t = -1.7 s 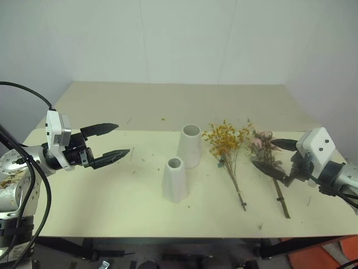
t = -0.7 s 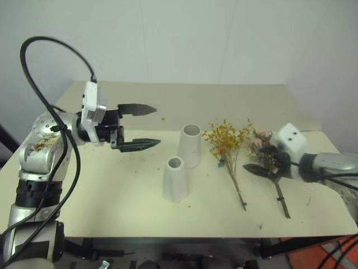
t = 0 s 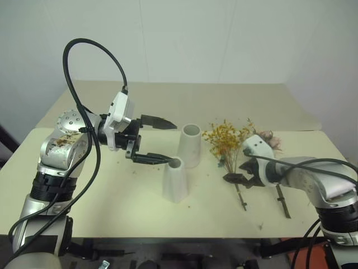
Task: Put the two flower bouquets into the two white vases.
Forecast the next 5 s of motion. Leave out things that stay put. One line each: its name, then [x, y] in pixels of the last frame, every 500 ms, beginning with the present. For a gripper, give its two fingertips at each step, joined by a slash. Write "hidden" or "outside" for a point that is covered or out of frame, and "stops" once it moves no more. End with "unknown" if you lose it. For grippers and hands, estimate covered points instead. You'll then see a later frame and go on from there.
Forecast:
yellow flower bouquet: [228, 153] [234, 139] [240, 124] [256, 57] [249, 24] [227, 38] [211, 54] [204, 68] [199, 86] [192, 106] [191, 106]
left gripper: [178, 128]/[175, 160] [171, 127]/[170, 158] [165, 125]/[165, 157] [155, 124]/[159, 153] [146, 126]/[152, 153] [143, 127]/[150, 154] [141, 127]/[148, 154] [140, 127]/[147, 154] [142, 125]/[149, 152] [144, 119]/[152, 147] [163, 123]/[164, 158]
right gripper: [223, 177]/[238, 167] [233, 164]/[243, 158] [244, 152]/[249, 148] [247, 91]/[250, 90] [225, 62]/[228, 60] [202, 78]/[205, 76] [189, 94]/[193, 93] [185, 106]/[190, 104] [188, 118]/[199, 112] [199, 134]/[219, 120] [239, 156]/[255, 141]

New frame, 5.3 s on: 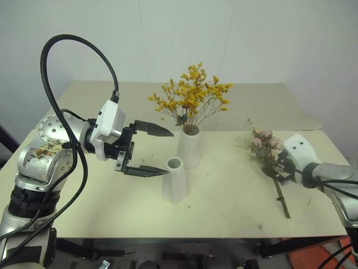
pink rose bouquet: [267, 158] [267, 158] [272, 146] [286, 115] [313, 73] [297, 52] [237, 40] [209, 49] [196, 58] [186, 70] [182, 85]
left gripper: [174, 135]/[170, 172] [170, 135]/[168, 171] [166, 132]/[165, 168] [160, 127]/[160, 162] [155, 124]/[156, 159] [149, 131]/[150, 164] [139, 144]/[142, 173] [137, 148]/[140, 177] [138, 147]/[142, 175] [139, 147]/[143, 175] [141, 145]/[145, 174]
right gripper: [261, 168]/[275, 155] [264, 174]/[276, 162] [272, 167]/[279, 159] [285, 143]/[290, 138] [295, 118]/[298, 115] [261, 108]/[265, 106] [206, 97]/[211, 94] [183, 102]/[188, 100] [176, 110]/[180, 108] [174, 122]/[178, 120] [172, 134]/[176, 132]

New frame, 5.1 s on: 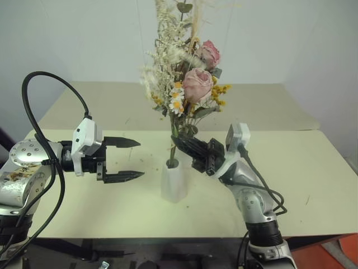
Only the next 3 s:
pink rose bouquet: [182, 87] [182, 89] [181, 91] [177, 99] [171, 117] [168, 132] [171, 131]
right gripper: [171, 136]/[176, 134] [171, 135]/[176, 133] [171, 136]/[175, 133] [172, 143]/[177, 140] [172, 159]/[179, 148] [176, 166]/[185, 145] [181, 162]/[190, 141]

